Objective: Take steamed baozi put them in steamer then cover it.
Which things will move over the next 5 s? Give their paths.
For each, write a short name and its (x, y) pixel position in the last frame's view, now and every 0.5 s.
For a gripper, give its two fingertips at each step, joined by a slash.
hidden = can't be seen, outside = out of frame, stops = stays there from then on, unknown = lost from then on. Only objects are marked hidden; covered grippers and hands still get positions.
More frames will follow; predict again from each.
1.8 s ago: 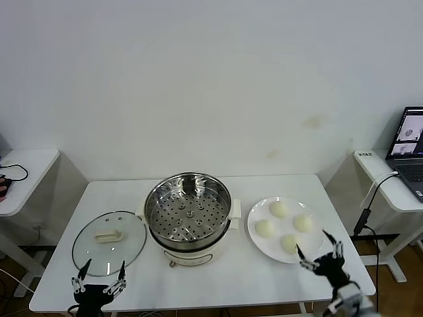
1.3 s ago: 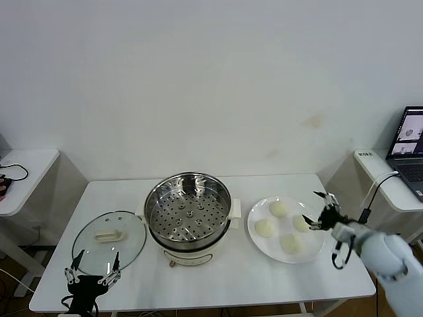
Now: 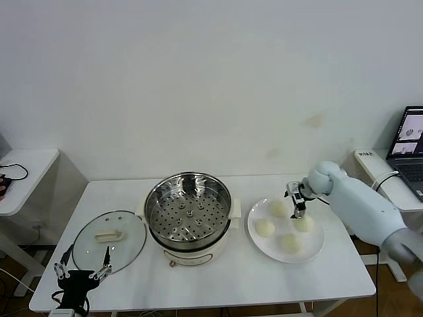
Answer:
white baozi: (279, 209) (279, 209) (279, 208) (281, 198) (263, 170) (217, 163) (199, 180) (187, 193) stops
robot's left gripper: (72, 246)/(107, 247) (69, 246)/(104, 248) (69, 248)/(104, 249) (69, 246)/(104, 248) (69, 243)/(104, 245) (64, 242)/(99, 243) (59, 243)/(95, 244) (58, 242)/(95, 243) (60, 240)/(96, 241) (64, 237)/(100, 238) (72, 234)/(107, 237)
robot's right gripper: (286, 198)/(291, 218) (280, 199)/(284, 217) (282, 204)/(285, 217) (285, 190)/(288, 203) (259, 155)/(263, 169) (208, 160)/(217, 174) (186, 184)/(199, 194) (181, 188)/(194, 196) (183, 178)/(203, 191) (220, 166)/(235, 186) (271, 185)/(280, 208)

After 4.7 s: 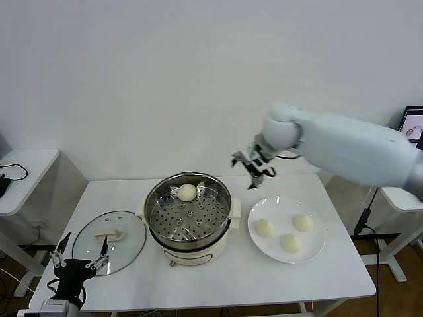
white baozi: (265, 228) (265, 228) (265, 228) (265, 228) (264, 227) (269, 215) (238, 203) (206, 192) (178, 196) (167, 206) (167, 209)
robot's left gripper: (68, 235)/(103, 237) (71, 234)/(106, 238) (68, 236)/(103, 239) (67, 237)/(101, 240) (66, 237)/(101, 240) (67, 235)/(102, 237) (67, 231)/(102, 235) (63, 232)/(99, 234) (59, 231)/(95, 233) stops
robot's right gripper: (241, 169)/(255, 191) (275, 193)/(283, 216) (271, 212)/(278, 234) (266, 218)/(272, 239) (266, 222)/(270, 236) (271, 209)/(274, 221) (261, 172)/(264, 186) (209, 171)/(213, 185) (178, 192)/(179, 206) (171, 200)/(171, 215) (174, 193)/(174, 216)

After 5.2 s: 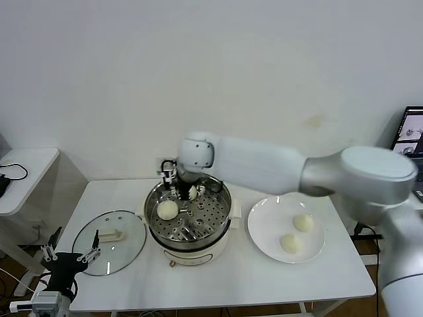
white baozi: (291, 243) (291, 243) (291, 243) (291, 243) (291, 242) (291, 237) (286, 212) (254, 177) (207, 191) (188, 216) (186, 225)
robot's left gripper: (59, 229)/(95, 231) (66, 227)/(101, 231) (74, 229)/(109, 233) (71, 232)/(106, 235) (68, 232)/(103, 236) (68, 232)/(102, 236) (69, 230)/(104, 234) (66, 231)/(101, 235) (58, 233)/(95, 236) (54, 233)/(91, 235) (53, 235)/(90, 236)
robot's right gripper: (181, 188)/(183, 212) (237, 182)/(245, 206) (288, 203)/(297, 228) (295, 225)/(304, 248) (291, 232)/(298, 254) (291, 235)/(295, 251) (289, 203)/(293, 219) (251, 166)/(256, 183) (197, 184)/(208, 200) (180, 214)/(196, 225) (180, 224)/(197, 234)

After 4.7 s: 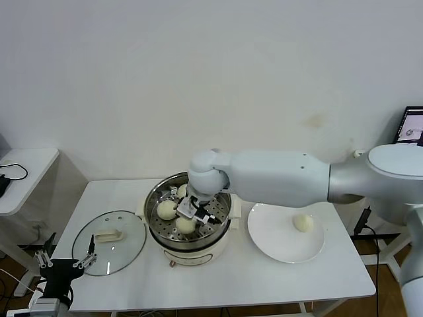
white baozi: (303, 223) (303, 223) (303, 223) (303, 223) (303, 223) (303, 223) (303, 222) (303, 222) (298, 213) (287, 190) (254, 182)
robot's left gripper: (54, 234)/(91, 236) (52, 235)/(89, 236) (52, 234)/(89, 236) (58, 230)/(95, 233) (62, 229)/(98, 234) (60, 231)/(96, 236) (58, 232)/(94, 236) (57, 233)/(94, 237) (56, 233)/(93, 236) (58, 230)/(94, 234) (61, 227)/(96, 232)
robot's right gripper: (180, 218)/(196, 228) (179, 225)/(199, 235) (180, 207)/(204, 220) (231, 179)/(249, 199) (291, 188)/(301, 212) (310, 206)/(316, 228) (307, 211)/(311, 233) (304, 215)/(307, 233) (304, 213)/(307, 229) (295, 187)/(298, 205) (254, 164)/(258, 184)

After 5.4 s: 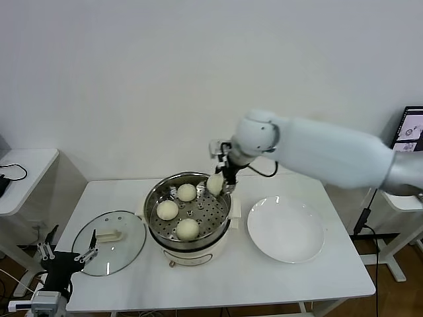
white baozi: (216, 184) (206, 203) (207, 207) stops
robot's left gripper: (57, 227)/(93, 231) (54, 227)/(91, 230) (54, 226)/(91, 230) (53, 224)/(90, 228) (56, 222)/(92, 225) (60, 223)/(97, 227) (62, 218)/(94, 226) (79, 226)/(92, 243) (90, 225)/(93, 242) (101, 221)/(102, 238) (107, 217)/(108, 234)
robot's right gripper: (218, 175)/(221, 195) (207, 193)/(209, 212) (209, 197)/(211, 217) (207, 186)/(209, 210) (207, 170)/(203, 197) (235, 145)/(214, 165) (312, 183)/(285, 188) (339, 231)/(311, 232) (339, 247)/(311, 246) (338, 253)/(310, 252) (336, 256)/(308, 255)

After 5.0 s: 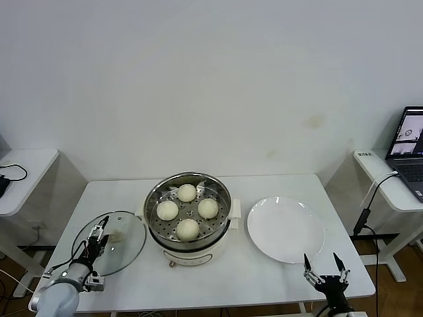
glass lid with cream handle: (110, 243) (110, 243) (109, 242) (107, 242) (98, 240) (72, 228) (97, 215) (135, 203) (164, 203) (181, 204) (188, 205)
robot's left gripper: (107, 217)/(108, 234) (105, 213)/(107, 230) (104, 216)/(105, 227) (105, 223)/(105, 225) (98, 219)/(98, 221) (67, 207)/(68, 208) (74, 183)/(75, 185) (132, 176)/(133, 178) (166, 174)/(166, 176) (179, 177)/(179, 179) (183, 179)/(183, 180)
robot's right gripper: (336, 256)/(308, 255) (335, 257)/(307, 256) (332, 257)/(304, 257) (330, 258)/(303, 258) (329, 256)/(302, 257) (325, 253)/(298, 256) (322, 252)/(295, 255) (315, 252)/(289, 256) (307, 255)/(281, 259) (304, 256)/(278, 261) (302, 257)/(277, 262)

